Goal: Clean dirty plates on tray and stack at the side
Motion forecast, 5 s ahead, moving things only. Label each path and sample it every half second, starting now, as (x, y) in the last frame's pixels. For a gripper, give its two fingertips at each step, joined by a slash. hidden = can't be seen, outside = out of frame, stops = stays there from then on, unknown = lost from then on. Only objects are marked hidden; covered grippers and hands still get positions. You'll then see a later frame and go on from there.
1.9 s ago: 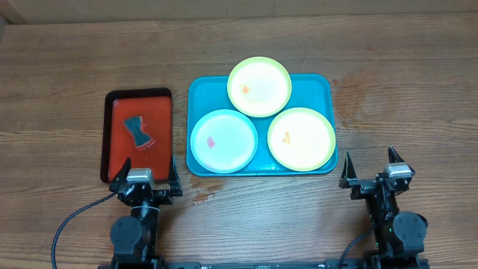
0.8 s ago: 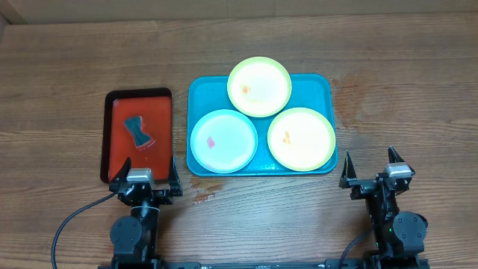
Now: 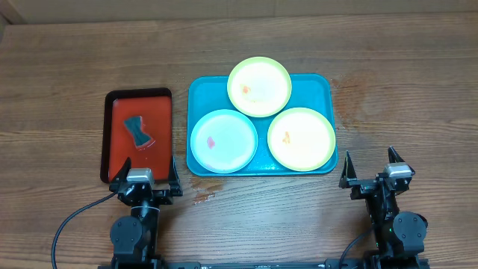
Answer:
dark and pink sponge: (139, 132) (139, 132) (139, 132) (139, 132) (139, 132) (139, 132) (139, 133) (139, 134) (137, 133) (137, 136) (131, 122)
robot's left gripper: (131, 159)/(171, 157) (126, 145)/(173, 153) (118, 119)/(171, 131) (135, 87)/(177, 97) (105, 117)/(135, 94) (116, 130)/(142, 107) (133, 130)/(138, 126) (124, 150)/(151, 130) (139, 146)/(147, 140) (131, 136)/(142, 129) (127, 127)/(127, 126)

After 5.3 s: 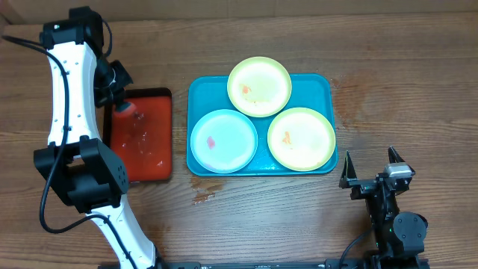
dark and pink sponge: (121, 99) (140, 132) (184, 102) (211, 126) (228, 140) stops
robot's left gripper: (119, 103)/(119, 103) (139, 134)/(139, 134) (185, 100)/(185, 100) (235, 136)/(235, 136) (214, 139)/(235, 135) (141, 91)/(174, 72) (125, 99)/(157, 78) (125, 101)/(157, 79) (125, 104)/(157, 82) (129, 104)/(163, 84) (143, 99)/(172, 85)
robot's right gripper: (347, 152)/(388, 149) (347, 152)/(388, 149) (347, 152)/(388, 149) (347, 152)/(388, 149) (347, 152)/(388, 149) (347, 152)/(388, 149) (349, 180)/(399, 153) (324, 108)/(360, 86) (254, 103)/(270, 105) (251, 123)/(266, 124) (249, 133)/(263, 132)

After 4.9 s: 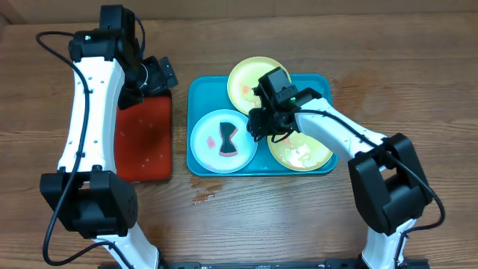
dark and pink sponge: (229, 139) (229, 139) (230, 139) (230, 139) (229, 139) (229, 140) (223, 141) (214, 134) (224, 132) (224, 129) (213, 118)
robot's left gripper: (141, 100)/(172, 85) (165, 107)/(181, 100) (207, 126)/(224, 122) (222, 139)/(235, 137) (219, 140)/(230, 138) (217, 141)/(233, 139) (226, 145)/(226, 144) (201, 132)/(201, 132) (232, 138)/(233, 138) (198, 138)/(198, 138) (219, 123)/(219, 123)
robot's right gripper: (249, 130)/(263, 129) (255, 135)/(261, 135) stops

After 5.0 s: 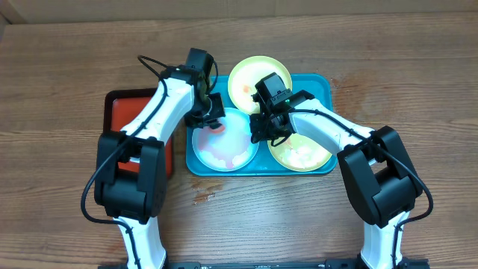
dark and pink sponge: (214, 119) (195, 111) (176, 103) (144, 103) (125, 107) (126, 106) (126, 106) (126, 106) (126, 106) (127, 106) (131, 103)
light blue plate: (226, 140) (226, 133) (226, 127) (222, 108) (220, 99) (231, 102) (299, 75) (363, 82) (372, 88) stops
robot's left gripper: (216, 122)/(217, 122) (217, 139)/(217, 139) (180, 111)/(180, 111) (131, 110)/(132, 110) (125, 111)/(126, 111) (126, 111)/(126, 111) (126, 111)/(126, 111) (126, 110)/(126, 110) (126, 110)/(126, 110) (127, 109)/(127, 109) (130, 108)/(131, 108)
robot's right gripper: (258, 135)/(258, 135) (258, 135)/(258, 135) (260, 123)/(260, 123) (251, 87)/(251, 87) (237, 73)/(237, 73) (242, 84)/(242, 84) (338, 75)/(338, 75) (398, 92)/(398, 92) (389, 89)/(396, 94) (294, 62)/(317, 62) (280, 75)/(303, 70)

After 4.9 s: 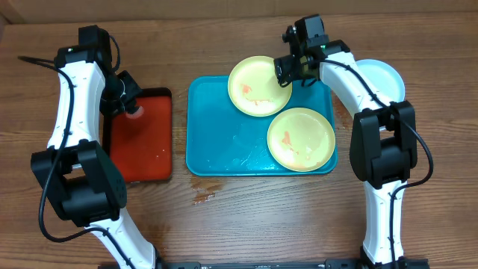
dark and pink sponge: (131, 103) (132, 102) (139, 100) (160, 95) (188, 103) (217, 111) (223, 111) (216, 113) (211, 101) (223, 109) (190, 104)
yellow plate: (260, 86) (259, 87) (248, 95) (225, 120) (224, 120) (222, 116) (222, 114) (221, 114) (220, 114) (220, 114) (223, 104)
robot's left gripper: (130, 108)/(131, 108) (132, 107)/(132, 107) (134, 106)/(134, 106) (162, 98)/(162, 98) (190, 105)/(190, 105) (218, 116)/(218, 116) (222, 110)/(222, 110) (203, 119)/(203, 119) (218, 100)/(218, 100) (217, 113)/(217, 113) (188, 105)/(188, 105)
robot's right gripper: (277, 73)/(301, 68) (277, 77)/(289, 74) (278, 84)/(278, 84) (252, 106)/(257, 105) (252, 108)/(257, 107) (254, 113)/(254, 113) stops

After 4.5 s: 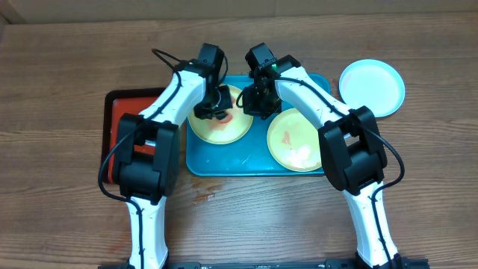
dark and pink sponge: (223, 109) (190, 104) (156, 99) (139, 101) (139, 102) (139, 100) (139, 100) (139, 99) (139, 99) (139, 98) (159, 96)
yellow plate: (220, 114) (223, 104) (225, 95) (229, 90) (241, 99) (325, 75) (357, 76) (370, 85) stops
yellow plate: (301, 139) (301, 139) (300, 139) (300, 139) (300, 139) (300, 139) (300, 139) (300, 139) (299, 139) (296, 140) (274, 127)
robot's left gripper: (217, 113)/(217, 113) (188, 105)/(188, 105) (146, 88)/(146, 88) (138, 107)/(138, 107) (138, 107)/(138, 107) (138, 106)/(138, 106) (138, 105)/(138, 105) (138, 104)/(139, 104) (138, 104)/(139, 104) (138, 103)/(139, 103) (157, 99)/(158, 99)
robot's right gripper: (253, 114)/(254, 114) (252, 113)/(252, 113) (260, 99)/(260, 99) (244, 71)/(244, 71) (246, 81)/(246, 81) (363, 72)/(363, 72) (399, 93)/(402, 95) (355, 84)/(367, 91) (300, 119)/(317, 113) (315, 134)/(328, 131) (306, 127)/(307, 127)

